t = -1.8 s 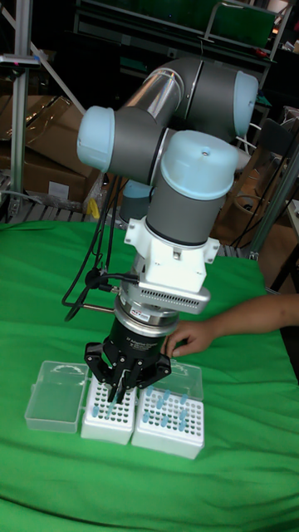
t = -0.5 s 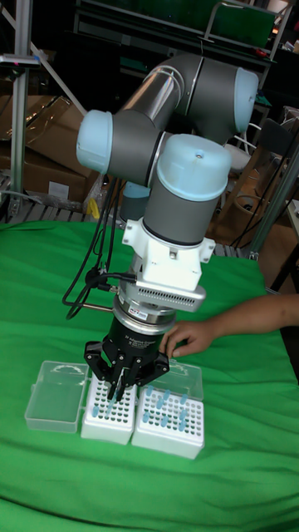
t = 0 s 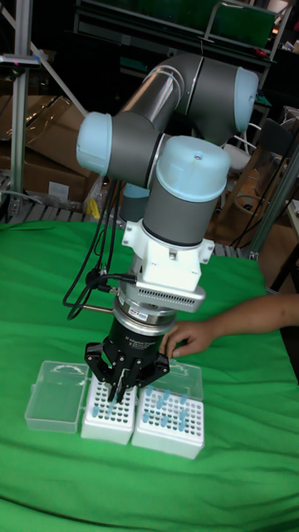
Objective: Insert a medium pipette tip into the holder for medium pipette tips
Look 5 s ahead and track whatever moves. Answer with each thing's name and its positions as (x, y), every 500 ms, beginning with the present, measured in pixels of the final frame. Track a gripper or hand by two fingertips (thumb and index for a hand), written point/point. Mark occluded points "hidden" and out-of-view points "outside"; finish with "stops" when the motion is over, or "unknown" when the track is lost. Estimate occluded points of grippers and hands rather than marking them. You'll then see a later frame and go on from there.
light blue pipette tip: (112, 406) (110, 412) (108, 416) stops
black two-finger gripper: (110, 401)/(119, 403) (109, 406)/(120, 407) (114, 408)/(127, 410) (134, 410)/(147, 413) (163, 419)/(176, 422) (177, 425)/(190, 429) (181, 431)/(194, 435) (178, 429)/(190, 433) (175, 428)/(187, 432) (177, 429)/(188, 432) (179, 430)/(188, 432)

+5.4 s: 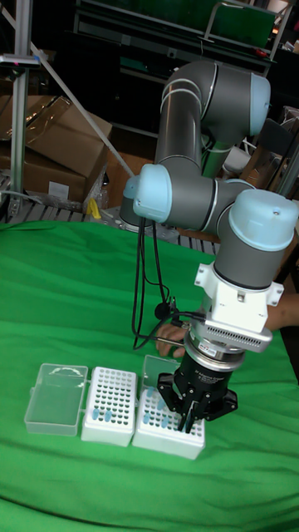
light blue pipette tip: (184, 427) (184, 420) (184, 413) (180, 406) (161, 403) (141, 399) (126, 397) (125, 402) (125, 407) (124, 410) (124, 407)
light blue pipette tip: (165, 422) (164, 418) (163, 415) (162, 412) stops
white tip box with clear lid: (171, 409) (170, 406) (169, 403) (168, 400) stops
black two-finger gripper: (180, 430)/(188, 432) (181, 421)/(189, 423) (183, 412)/(190, 414) (180, 404)/(188, 406) (161, 400)/(169, 402) (142, 396)/(150, 398) (126, 394)/(134, 396) (125, 399)/(133, 401) (124, 403)/(132, 405) (123, 406)/(131, 408) (123, 402)/(131, 404)
human hand: (174, 355)/(164, 355) (178, 356)/(166, 357) (182, 357)/(168, 358) (185, 358)/(170, 359) (185, 358)/(172, 359) (185, 358)/(173, 360) (185, 358)/(175, 360) stops

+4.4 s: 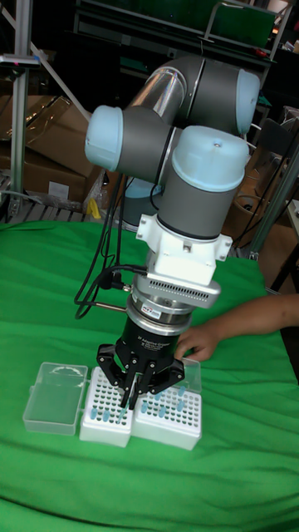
light blue pipette tip: (124, 411) (124, 408) (124, 404) (124, 404) (124, 406) (124, 409) (123, 412) (121, 415) (119, 418) stops
black two-finger gripper: (123, 407)/(131, 409) (123, 403)/(131, 405) (123, 399)/(131, 401) (124, 398)/(132, 400) (123, 400)/(131, 403) (122, 404)/(131, 406) (122, 406)/(131, 409) (123, 408)/(133, 410) (125, 409)/(135, 411) (146, 407)/(158, 410) (166, 406)/(178, 409)

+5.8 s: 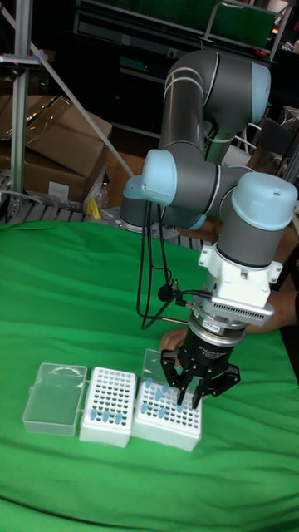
light blue pipette tip: (180, 407) (180, 407) (180, 407) (181, 406) (181, 405) (181, 405) (180, 404) (180, 402) (183, 399) (188, 395) (175, 398)
black two-finger gripper: (179, 404)/(194, 408) (177, 403)/(192, 407) (177, 404)/(190, 407) (176, 404)/(189, 408) (175, 405)/(188, 408) (176, 405)/(186, 408) (176, 404)/(185, 407) (177, 401)/(185, 404) (181, 396)/(189, 399) (186, 391)/(195, 394) (174, 393)/(183, 396)

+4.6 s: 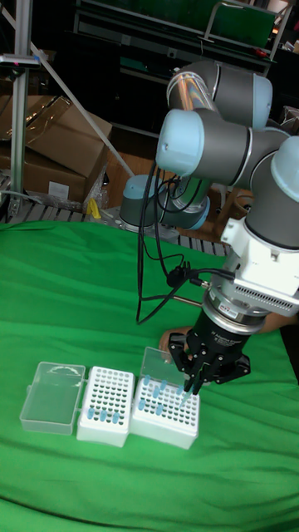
light blue pipette tip: (188, 395) (172, 398) (156, 401) (140, 404) (134, 412) (131, 415) (131, 413) (132, 408) (130, 408) (128, 408) (126, 412)
black two-finger gripper: (186, 391)/(195, 394) (171, 394)/(180, 396) (156, 396)/(164, 398) (140, 398)/(149, 401) (134, 407)/(143, 409) (131, 410)/(140, 411) (130, 408)/(139, 409) (131, 403)/(139, 404) (129, 403)/(137, 405) (127, 403)/(135, 405) (125, 405)/(135, 407)

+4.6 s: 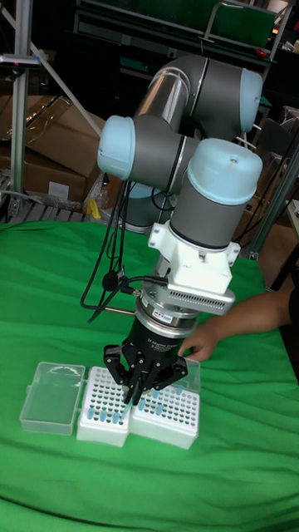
light blue pipette tip: (128, 408) (125, 413) (123, 419) stops
light blue pipette tip: (160, 410) (160, 410) (160, 410) (160, 410) (160, 410) (160, 410) (160, 410) (160, 410) (159, 410) (159, 408) (156, 400)
black two-finger gripper: (127, 403)/(135, 405) (125, 406)/(135, 407) (123, 409)/(136, 410) (135, 408)/(148, 410) (146, 408)/(160, 410) (158, 408)/(172, 410) (156, 410)/(169, 412) (155, 410)/(167, 412) (155, 411)/(165, 413) (155, 409)/(163, 411) (154, 399)/(162, 401)

